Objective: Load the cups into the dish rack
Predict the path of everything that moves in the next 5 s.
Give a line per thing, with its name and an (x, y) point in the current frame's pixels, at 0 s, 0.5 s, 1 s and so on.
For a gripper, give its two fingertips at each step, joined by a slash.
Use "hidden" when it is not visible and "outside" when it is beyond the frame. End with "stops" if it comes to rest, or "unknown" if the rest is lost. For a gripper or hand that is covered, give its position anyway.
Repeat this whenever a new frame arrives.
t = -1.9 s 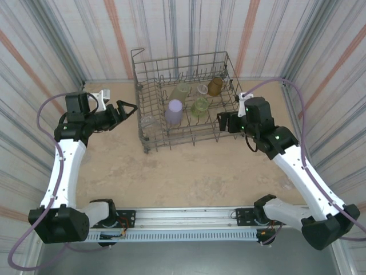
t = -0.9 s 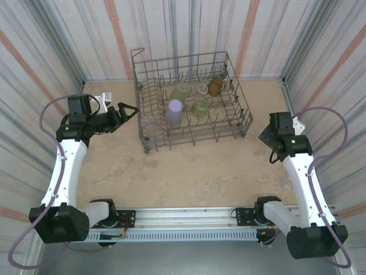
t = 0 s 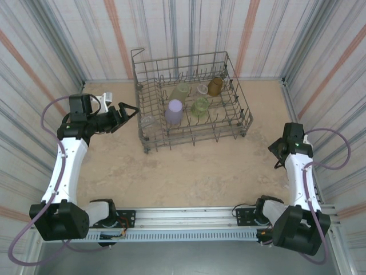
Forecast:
clear plastic cup: (290, 180) (290, 180) hidden hidden hidden hidden (245, 125) (227, 100) (207, 82) (192, 78) (182, 77)
robot's left gripper: (127, 120)/(138, 111) (127, 121)/(138, 111) (127, 121)/(138, 111) (127, 121)/(138, 111) (126, 121)/(137, 111) (127, 121)/(137, 111) (132, 106)/(143, 98) (143, 93)/(154, 86) (153, 87)/(163, 81) (159, 84)/(168, 75) (165, 81)/(173, 71)
robot's right gripper: (277, 150)/(292, 167) (276, 153)/(290, 170) (280, 161)/(284, 166) (280, 160)/(280, 161) (278, 151)/(278, 152) (268, 138)/(268, 139) (248, 119)/(248, 120) (231, 94)/(232, 95) (212, 78)/(212, 78) (198, 73)/(198, 73) (188, 72)/(188, 72)

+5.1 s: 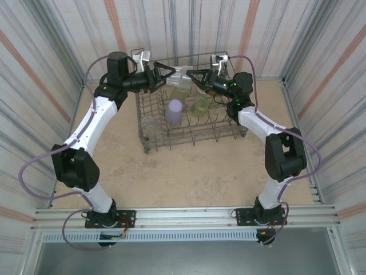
clear plastic cup: (180, 77) (180, 77) (180, 77) (181, 79) (178, 78) (171, 82) (164, 85) (159, 91) (155, 98) hidden hidden
robot's left gripper: (167, 81)/(174, 71) (169, 80)/(175, 70) (171, 77)/(175, 69) (172, 77)/(176, 70) (166, 73)/(171, 66) (155, 75)/(163, 70) (148, 75)/(159, 74) (149, 82)/(163, 86) (148, 89)/(158, 98) (151, 96)/(159, 106) (148, 94)/(157, 104)
robot's right gripper: (187, 72)/(187, 72) (187, 72)/(187, 73) (187, 73)/(187, 73) (187, 72)/(186, 74) (197, 71)/(196, 75) (204, 79)/(207, 85) (214, 94)/(220, 99) (219, 101)/(226, 107) (222, 102)/(229, 109) stops

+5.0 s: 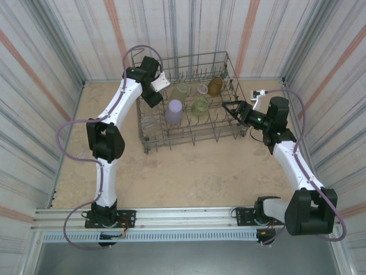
grey wire dish rack: (189, 103) (189, 103) (189, 103) (187, 103) (185, 104) (185, 104) (185, 104) (184, 104) (183, 104) stops
robot's left gripper: (148, 94)/(157, 104) (148, 93)/(157, 103) (148, 92)/(157, 101) (148, 91)/(157, 100) (144, 92)/(153, 101) (143, 93)/(153, 102) (143, 96)/(152, 105) (142, 99)/(154, 108) (139, 98)/(154, 109) (140, 91)/(157, 102) (133, 77)/(154, 87)

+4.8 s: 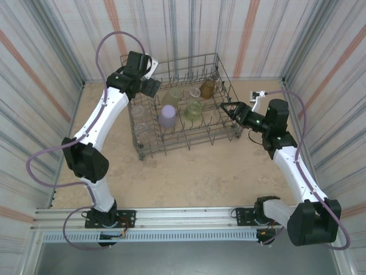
robot's left gripper: (134, 75)/(154, 86) (123, 81)/(145, 89) (102, 98)/(127, 102) (83, 123)/(108, 121) (79, 139)/(101, 133) (74, 148)/(96, 140) (75, 151)/(94, 143) (77, 149)/(92, 143) (83, 147)/(89, 145) (83, 141)/(84, 140) (88, 126)/(88, 126)
robot's right gripper: (221, 105)/(229, 111) (222, 111)/(231, 118) (225, 115)/(235, 121) (226, 121)/(237, 126) (227, 126)/(239, 129) (226, 126)/(239, 130) (224, 124)/(237, 128) (223, 123)/(236, 125) (223, 123)/(236, 125) (224, 121)/(237, 123) (220, 123)/(233, 126)

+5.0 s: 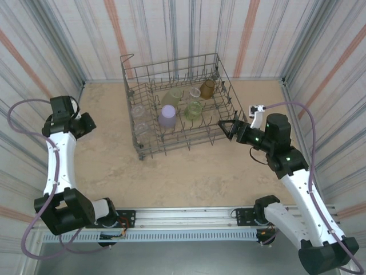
clear plastic cup: hidden (96, 113) (106, 102) (116, 91) (135, 83) (142, 79) (146, 77) (149, 76) (150, 75) (152, 74) (155, 75)
robot's left gripper: (88, 126)/(88, 126) (94, 107)/(95, 107) (100, 98)/(100, 98) (108, 90)/(108, 90) (132, 84)/(132, 84) (137, 82)/(137, 82) (140, 80)/(141, 80) (144, 78)/(145, 78) (146, 76)/(146, 76) (142, 79)/(150, 79) (126, 82)/(137, 78)
robot's right gripper: (219, 123)/(232, 126) (205, 115)/(218, 119) (190, 106)/(202, 110) (171, 96)/(182, 99) (159, 80)/(164, 85) (157, 73)/(158, 79) (155, 73)/(157, 80) (155, 72)/(156, 79) (157, 70)/(157, 75) (161, 70)/(162, 74) (161, 71)/(166, 71)

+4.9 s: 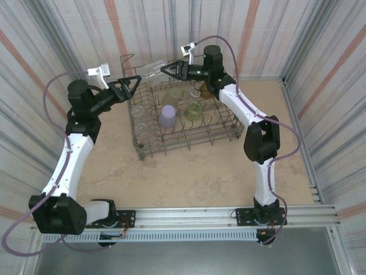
clear plastic cup: (156, 73) (150, 84) (146, 88) (142, 93) (140, 96) (139, 100) stops
robot's left gripper: (130, 81)/(140, 78) (113, 90)/(129, 84) (114, 98)/(130, 91) (115, 101)/(130, 94) (116, 102)/(131, 95) (117, 102)/(131, 95) (119, 105)/(133, 97) (118, 105)/(132, 97) (118, 105)/(132, 98) (118, 107)/(132, 99) (131, 102)/(140, 96)
robot's right gripper: (161, 70)/(166, 71) (151, 84)/(160, 79) (144, 93)/(154, 87) (138, 93)/(148, 86) (137, 97)/(146, 89) (136, 100)/(145, 92) (136, 100)/(145, 91) (133, 102)/(143, 93) (132, 98)/(146, 88) (142, 82)/(159, 70) (170, 94)/(188, 84)

